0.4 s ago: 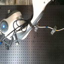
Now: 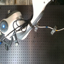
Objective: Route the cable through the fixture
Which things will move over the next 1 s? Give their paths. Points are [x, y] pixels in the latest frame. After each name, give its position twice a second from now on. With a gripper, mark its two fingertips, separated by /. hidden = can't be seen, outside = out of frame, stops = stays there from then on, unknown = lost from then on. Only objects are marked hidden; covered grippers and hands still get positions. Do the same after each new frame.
robot's right gripper: [16, 29]/[16, 28] [14, 28]/[14, 28] [15, 29]/[16, 28]

